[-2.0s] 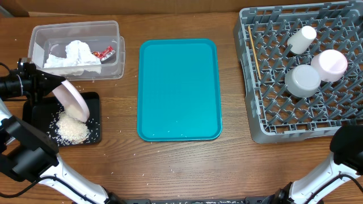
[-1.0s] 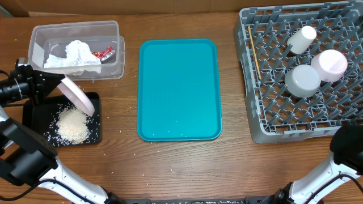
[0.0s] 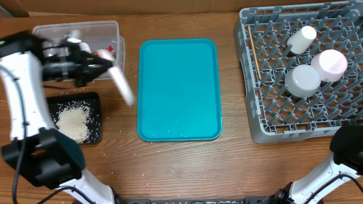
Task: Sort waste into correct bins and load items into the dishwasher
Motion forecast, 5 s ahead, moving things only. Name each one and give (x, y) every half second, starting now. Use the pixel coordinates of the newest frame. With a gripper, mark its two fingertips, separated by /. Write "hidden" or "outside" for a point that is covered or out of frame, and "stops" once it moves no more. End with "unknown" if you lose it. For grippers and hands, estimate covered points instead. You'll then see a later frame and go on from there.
pale pink plate: (117, 78) (149, 78) (181, 78) (180, 83) (179, 86) (179, 86) (179, 86) (177, 86) (200, 62) (230, 32) (261, 18)
robot's left gripper: (112, 64)/(112, 64) (188, 68)/(188, 67) (204, 81)/(204, 81) (196, 77)/(211, 78) (171, 46)/(199, 42) (104, 40)/(129, 26) (78, 46)/(99, 27) (81, 46)/(102, 27) stops
robot's right gripper: outside outside outside outside outside/(351, 19) (208, 40)/(233, 44) (205, 70)/(213, 71) (195, 85)/(204, 85) (201, 85)/(201, 85) (242, 39)/(242, 39) (314, 17)/(315, 17)

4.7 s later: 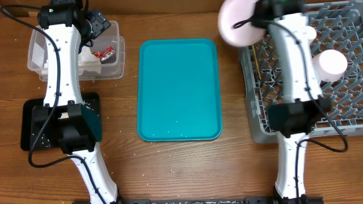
pale pink plate: (242, 20) (274, 16) (283, 17) (277, 21) (276, 23) (276, 23) (276, 24) (271, 29) (269, 29) (271, 29) (274, 28)
robot's right gripper: (277, 20)/(277, 20) (320, 18)/(320, 18) (317, 19)/(317, 19) (303, 28)/(303, 28) (286, 28)/(295, 31) outside (309, 13)/(311, 14) (282, 15)/(282, 15) (291, 5)/(294, 9) (278, 38)/(285, 41) (257, 73)/(285, 79)

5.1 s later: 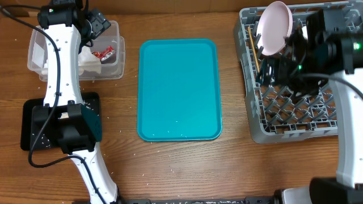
robot's right gripper: (257, 81)/(288, 89) (256, 92)/(287, 100) (258, 83)/(289, 86) (256, 91)/(286, 88) (249, 114)/(277, 107) (249, 119)/(278, 111) (251, 120)/(280, 112) (260, 116)/(290, 112) (262, 115)/(293, 112) stops

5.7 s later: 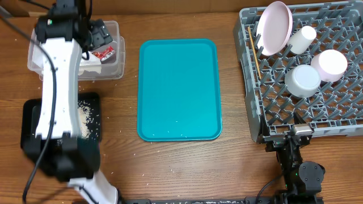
robot's left gripper: (72, 52)/(100, 39) (82, 86)/(110, 75) (97, 121)/(123, 113) (105, 126)/(131, 121) (100, 123)/(129, 120) (98, 121)/(128, 119) stops

